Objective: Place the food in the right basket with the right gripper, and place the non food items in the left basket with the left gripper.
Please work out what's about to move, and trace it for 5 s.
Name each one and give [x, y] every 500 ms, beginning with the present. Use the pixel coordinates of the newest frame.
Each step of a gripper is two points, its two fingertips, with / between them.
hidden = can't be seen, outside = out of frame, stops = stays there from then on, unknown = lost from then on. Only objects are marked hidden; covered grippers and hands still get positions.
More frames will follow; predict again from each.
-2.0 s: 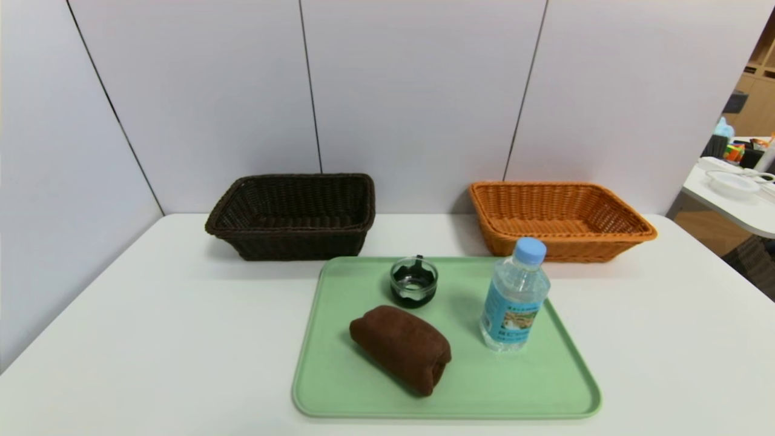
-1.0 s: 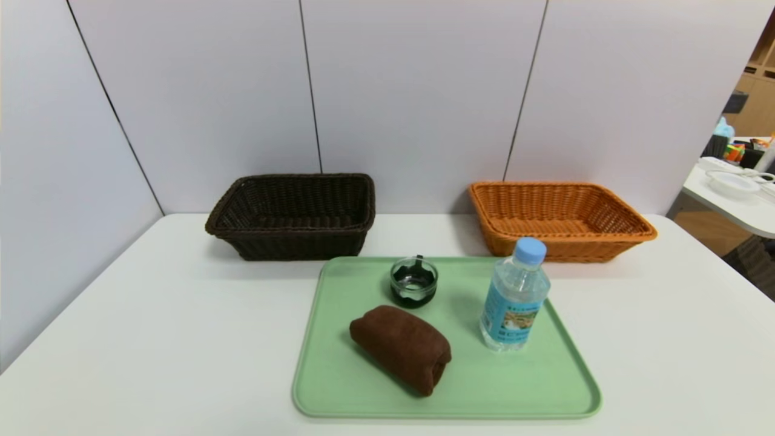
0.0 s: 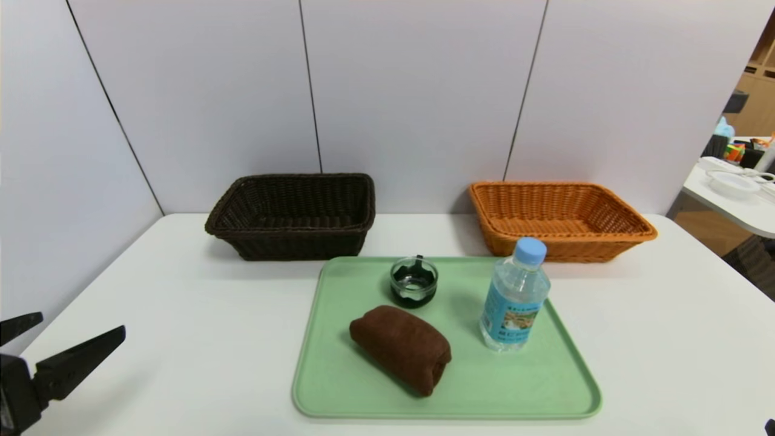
robot's left gripper: [46, 316]/[125, 324] [106, 259]/[174, 265] [152, 254]/[213, 263] [164, 249]/[221, 260] [165, 245]/[222, 256] [168, 240]/[225, 250] [169, 240]/[226, 250] [171, 244]/[228, 253] stops
robot's right gripper: outside [712, 381]/[764, 349] [657, 347]/[704, 315] [628, 340]/[673, 308] [606, 283]/[658, 266] [603, 249]/[669, 245] [586, 296]/[655, 287] [543, 311]/[609, 294] [518, 308]/[587, 291] [513, 297]/[583, 278] [516, 293]/[587, 276]

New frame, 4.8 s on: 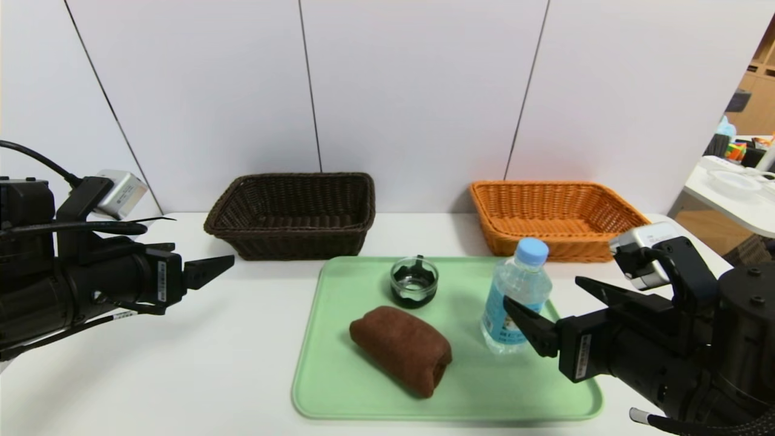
water bottle with blue cap: [515, 299] [515, 299] [515, 299] [515, 299] [515, 299] [515, 299] [516, 300] [517, 300] [520, 288] [526, 256] [542, 203]
robot's left gripper: [174, 248]/[230, 257] [174, 243]/[230, 252] [177, 243]/[232, 252] [180, 243]/[235, 252] [181, 245]/[236, 254] [181, 246]/[236, 255] [182, 246]/[237, 255] [182, 246]/[237, 255] [183, 246]/[237, 256] [186, 247]/[240, 257] [193, 247]/[246, 259]
robot's right gripper: [516, 294]/[587, 276] [511, 287]/[581, 269] [494, 285]/[562, 267] [486, 284]/[552, 266] [494, 280]/[561, 264] [491, 274]/[557, 260] [492, 274]/[555, 261] [505, 273]/[542, 265] [506, 256]/[543, 249] [513, 221]/[552, 216] [535, 150]/[576, 148]

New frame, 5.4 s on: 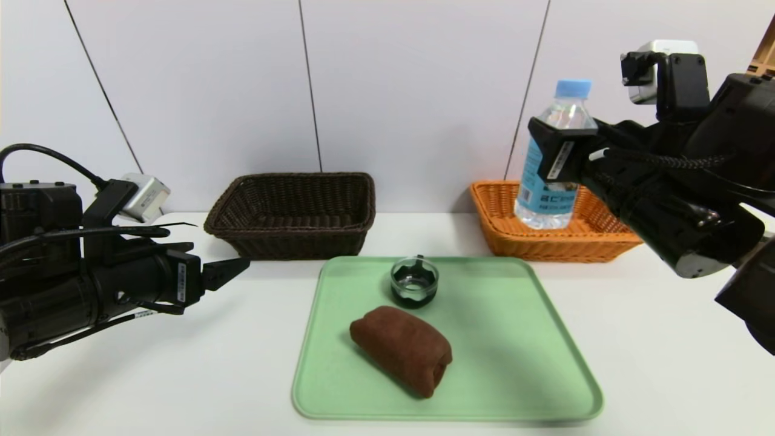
water bottle with blue cap: [556, 159] [557, 161] [558, 163] [555, 171] [551, 178] [548, 187] [549, 191] stops
robot's left gripper: [193, 248]/[246, 259] [193, 248]/[247, 259] [197, 248]/[250, 259] [201, 251]/[253, 262] [201, 252]/[253, 263] [202, 252]/[254, 263] [205, 254]/[257, 265] [209, 252]/[260, 264] stops
robot's right gripper: [550, 114]/[592, 114] [560, 116]/[599, 116] [555, 128]/[588, 129] [549, 136]/[580, 136] [548, 148]/[578, 148] [547, 156]/[576, 156] [546, 160]/[576, 160] [544, 164]/[573, 164] [543, 166]/[573, 165] [534, 167]/[579, 167] [535, 162]/[587, 162]

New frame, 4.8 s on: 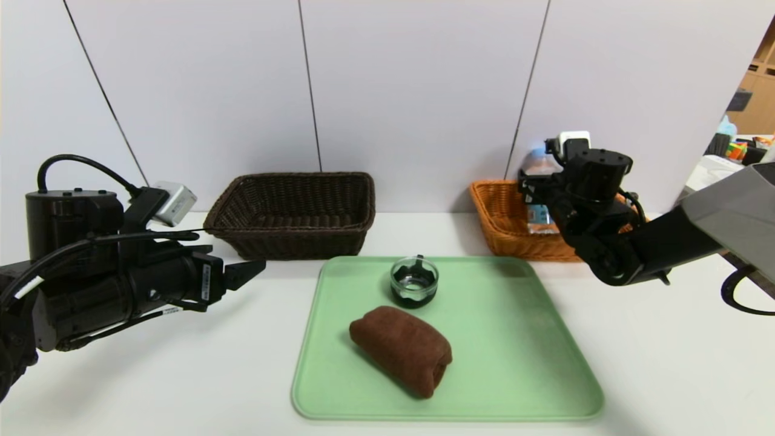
robot's left gripper: [212, 250]/[263, 262] [211, 247]/[262, 258] [208, 242]/[260, 252] [206, 239]/[258, 249] [221, 237]/[272, 250] [236, 239]/[286, 256] [244, 240]/[294, 259] [253, 239]/[303, 260] [291, 230]/[340, 254] [322, 236]/[372, 262] [342, 260]/[397, 281]
robot's right gripper: [533, 165]/[581, 165] [547, 148]/[604, 148] [582, 136]/[652, 135] [615, 157]/[696, 153] [634, 207]/[722, 201] [601, 254]/[678, 243] [586, 310]/[643, 282] [585, 329]/[635, 294] [583, 330]/[633, 296] [576, 329]/[627, 296] [574, 335]/[623, 303]

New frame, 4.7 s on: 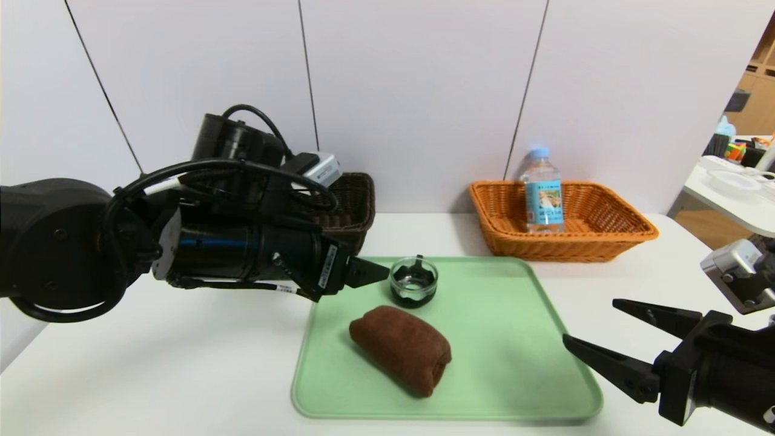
small glass cup: [414, 282] [414, 282] [414, 282] [414, 282] [414, 282] [414, 282] [414, 282] [409, 283] [401, 280] [378, 246] [355, 212]
robot's left gripper: [335, 246]/[387, 270] [345, 268]/[404, 285] [351, 268]/[411, 277] [356, 268]/[415, 271] [356, 274]/[414, 274] [355, 280]/[411, 281] [355, 280]/[409, 283] [367, 281]/[397, 283] [380, 281]/[383, 281] [378, 263]/[382, 263] [358, 219]/[362, 218]
robot's right gripper: [574, 331]/[624, 298] [573, 336]/[623, 304] [572, 336]/[621, 305] [571, 341]/[621, 310] stops

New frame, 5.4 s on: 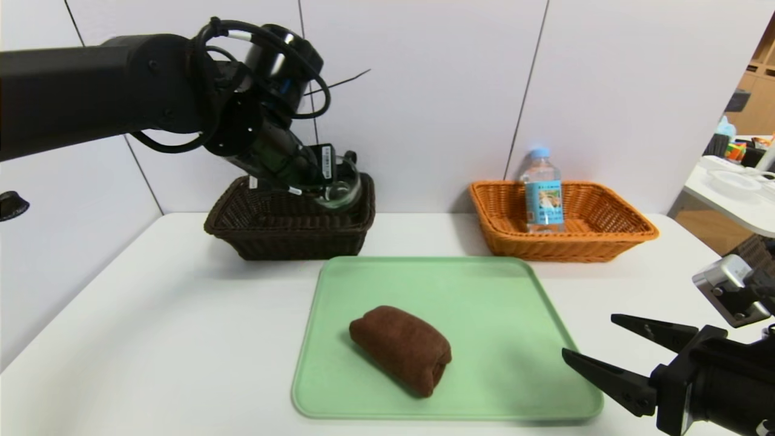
small glass cup: [337, 185] [312, 187] [291, 189] [293, 203] [294, 210] [295, 213] [295, 214] [295, 214] hidden hidden hidden
robot's left gripper: [307, 181]/[311, 180] [275, 172]/[278, 172] [275, 194]/[277, 194] [278, 205]/[280, 205] [278, 209]/[280, 209] [269, 209]/[287, 207] [250, 191]/[288, 186] [252, 182]/[305, 179] [305, 221]/[364, 230] [336, 248]/[383, 282] [364, 265]/[388, 321]
robot's right gripper: [572, 346]/[621, 313] [570, 346]/[619, 313] [570, 346]/[618, 313] [570, 345]/[618, 313] [569, 344]/[618, 311] [570, 343]/[618, 311] [571, 343]/[620, 310] [572, 343]/[621, 310] [574, 344]/[622, 310] [579, 350]/[628, 316] [593, 359]/[641, 322]

